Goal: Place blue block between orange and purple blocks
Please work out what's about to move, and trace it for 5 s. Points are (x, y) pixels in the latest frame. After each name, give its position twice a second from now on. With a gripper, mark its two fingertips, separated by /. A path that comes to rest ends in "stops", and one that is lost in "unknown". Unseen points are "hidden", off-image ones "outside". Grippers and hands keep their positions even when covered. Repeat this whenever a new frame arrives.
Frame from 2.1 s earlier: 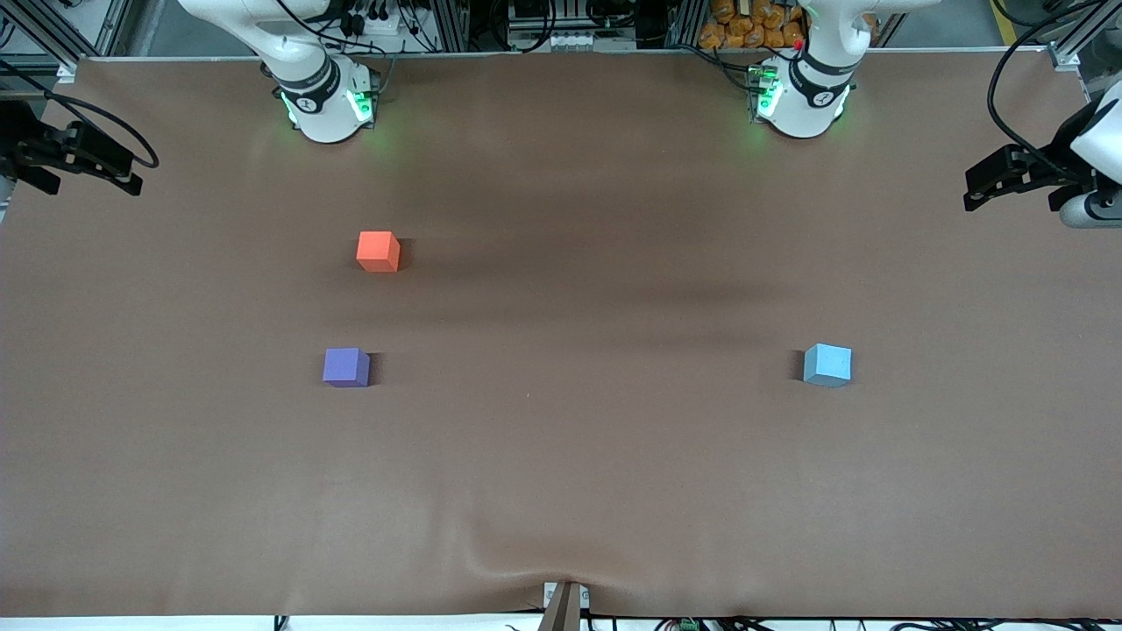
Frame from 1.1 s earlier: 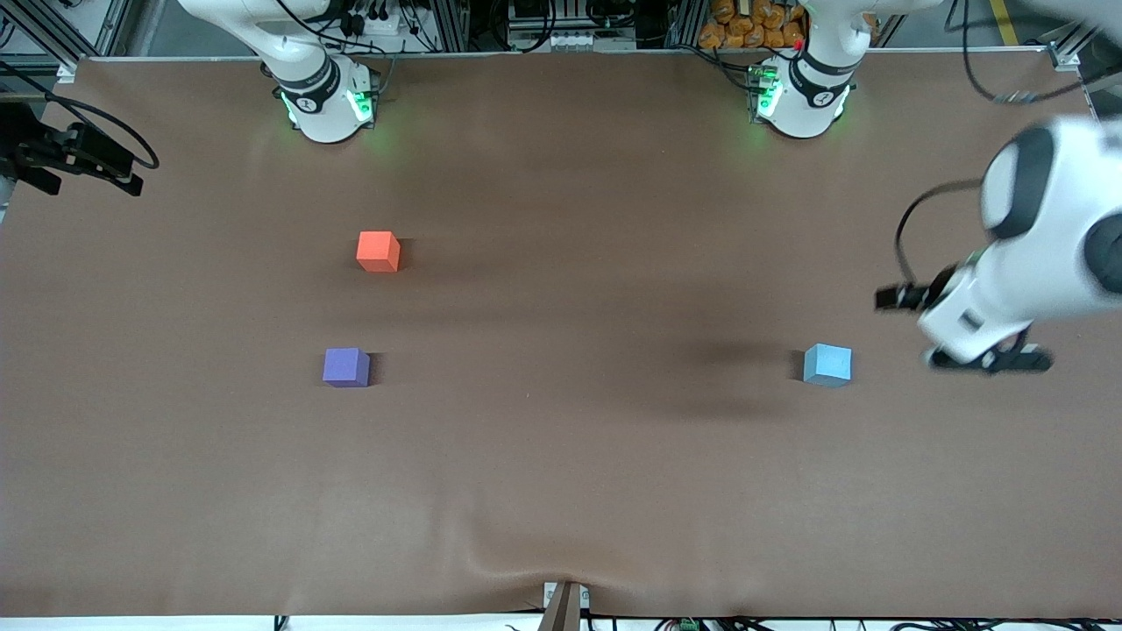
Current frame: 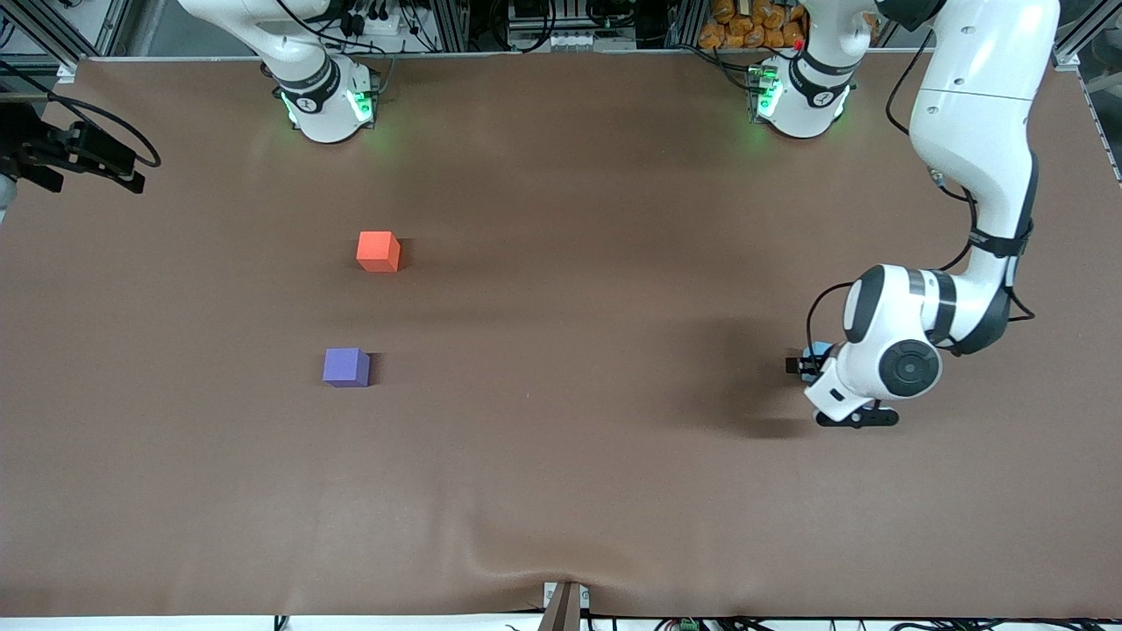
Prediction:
light blue block: (827, 365) (827, 365) (827, 365) hidden (561, 263) (535, 272) stops
robot's left gripper: (799, 365)/(847, 364) (795, 355)/(843, 359) (788, 351)/(820, 352) (645, 290)/(677, 288) (541, 253)/(569, 252) (517, 267)/(551, 266) (561, 292)/(611, 284) (763, 354)/(821, 345) (847, 340)/(906, 335) (843, 291)/(902, 303) (909, 247)/(979, 263)
robot's right gripper: (64, 185)/(140, 186) (65, 185)/(140, 185) (65, 185)/(141, 185) (63, 185)/(138, 186) (63, 185)/(138, 186) (65, 187)/(140, 188) (84, 205)/(156, 206) (176, 254)/(240, 249) (313, 262)/(367, 268) (452, 259)/(499, 272) (493, 268)/(538, 280)

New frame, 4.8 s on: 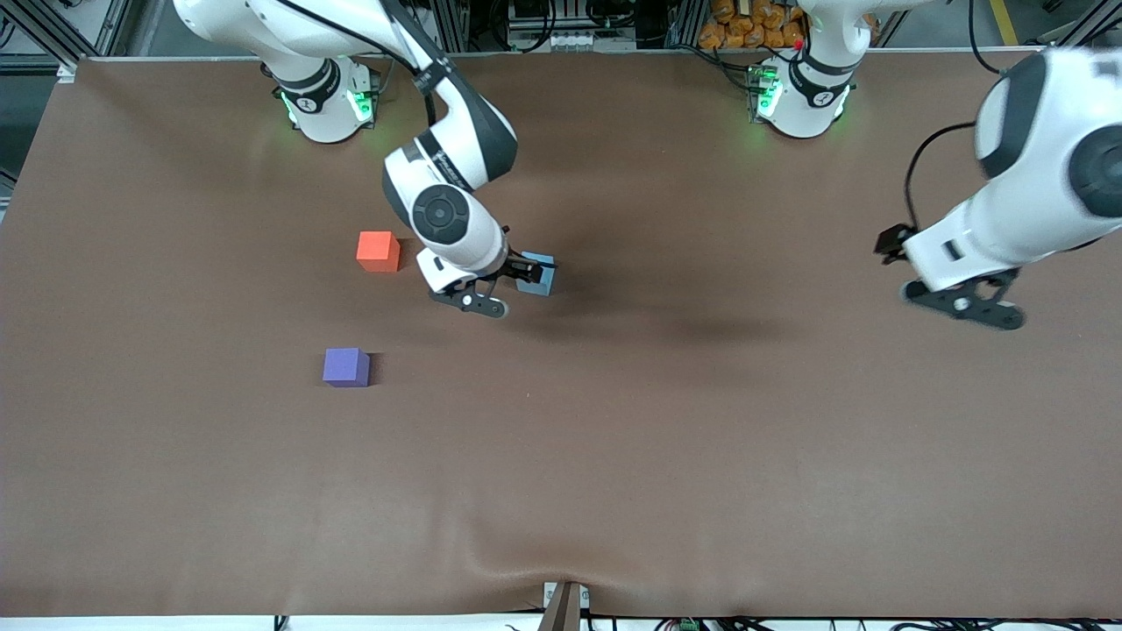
light blue block: (535, 272) (535, 272) (535, 272) (495, 283) (417, 297) (378, 305) (364, 310) stops
robot's left gripper: (891, 258)/(956, 276) (929, 241)/(1002, 253) (941, 240)/(1016, 249) (953, 219)/(1030, 225) (953, 214)/(1030, 220) (943, 224)/(1019, 232) stops
robot's right gripper: (484, 265)/(529, 277) (501, 270)/(544, 280) (512, 271)/(554, 282) (506, 278)/(534, 285) (386, 306)/(414, 310) (359, 313)/(384, 318) (344, 317)/(369, 321) (345, 320)/(369, 323) (342, 313)/(380, 318) (303, 311)/(354, 316) (204, 285)/(268, 288)

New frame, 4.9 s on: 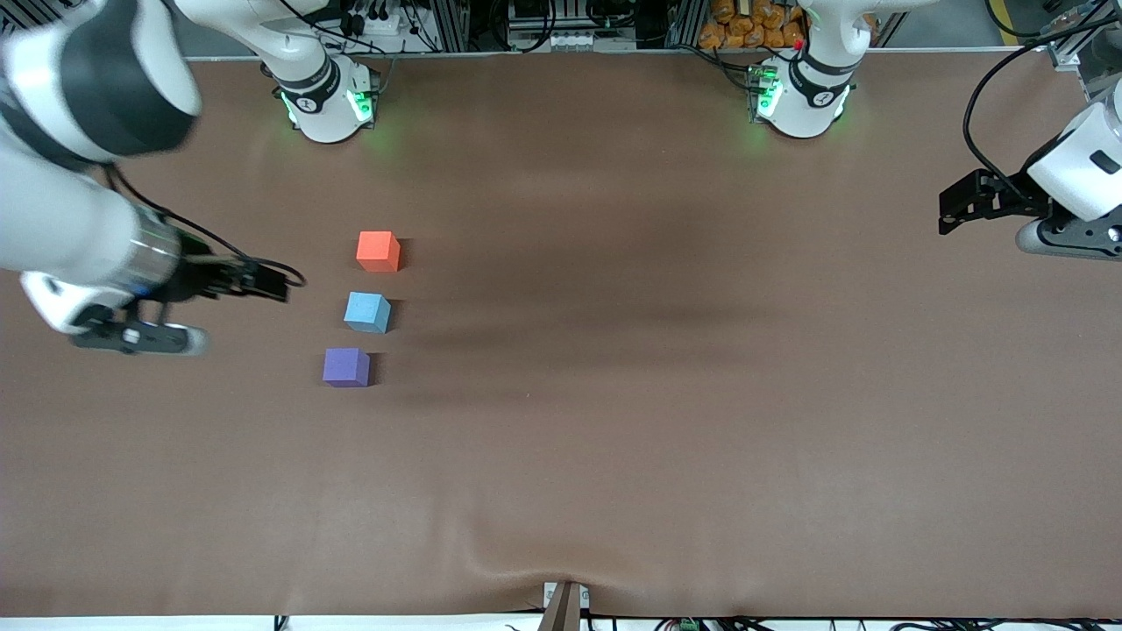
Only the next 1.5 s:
robot's right gripper: (220, 292)/(284, 295) (132, 239)/(201, 244) (117, 186)/(188, 191) (117, 186)/(185, 195)

